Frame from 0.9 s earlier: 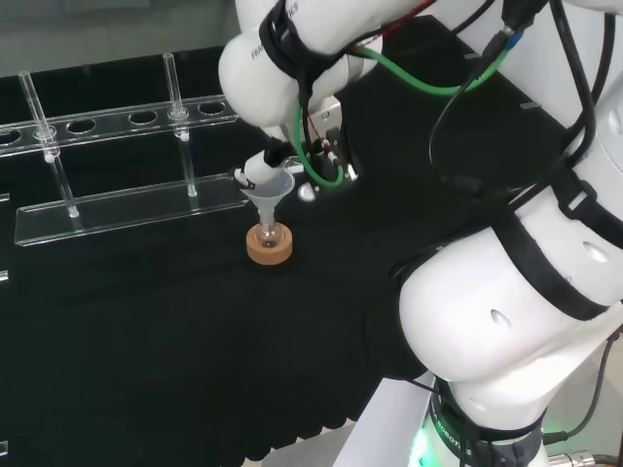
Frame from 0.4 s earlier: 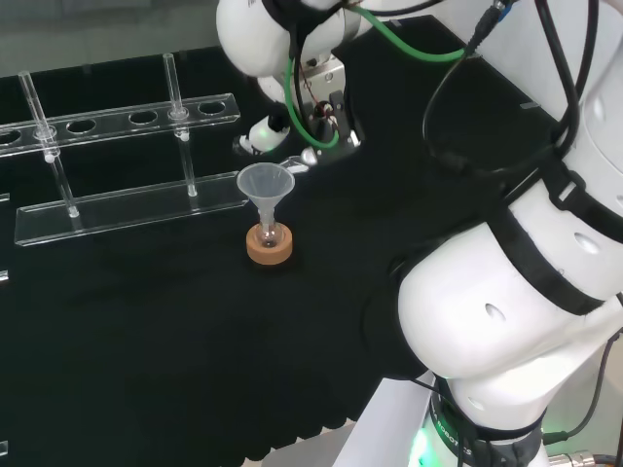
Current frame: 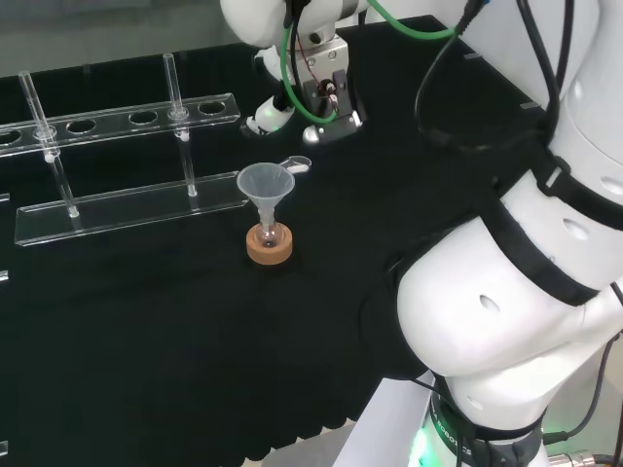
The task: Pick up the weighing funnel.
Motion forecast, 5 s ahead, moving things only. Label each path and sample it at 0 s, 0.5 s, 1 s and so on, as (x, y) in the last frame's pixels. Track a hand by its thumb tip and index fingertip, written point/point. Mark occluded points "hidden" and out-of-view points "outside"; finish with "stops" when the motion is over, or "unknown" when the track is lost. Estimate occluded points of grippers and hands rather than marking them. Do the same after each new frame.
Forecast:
white robot hand: (245, 129)/(308, 139) (259, 125)/(316, 130) (270, 134)/(318, 133) (269, 153)/(311, 150) (270, 161)/(307, 158) (275, 167)/(307, 162) (282, 170)/(309, 162) (288, 172)/(313, 164) (292, 175)/(314, 167) (295, 178)/(314, 170) (296, 179)/(314, 171)

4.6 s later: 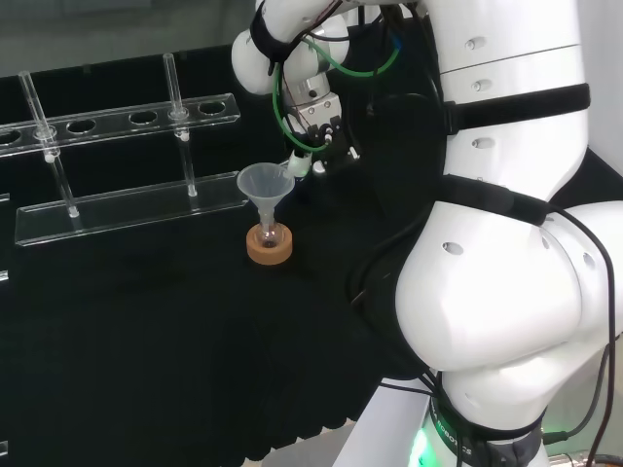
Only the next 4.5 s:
clear glass weighing funnel: (290, 166) (290, 166) (290, 166) (290, 166) (291, 166) (292, 164) (294, 155) (296, 146) (302, 136) (307, 126)
white robot hand: (295, 179)/(314, 170) (296, 179)/(314, 171) (297, 180)/(314, 172) (297, 179)/(315, 172) (298, 179)/(315, 172) (299, 176)/(317, 170) (302, 166)/(323, 162) (305, 157)/(330, 154) (310, 150)/(336, 150) (314, 142)/(342, 143)

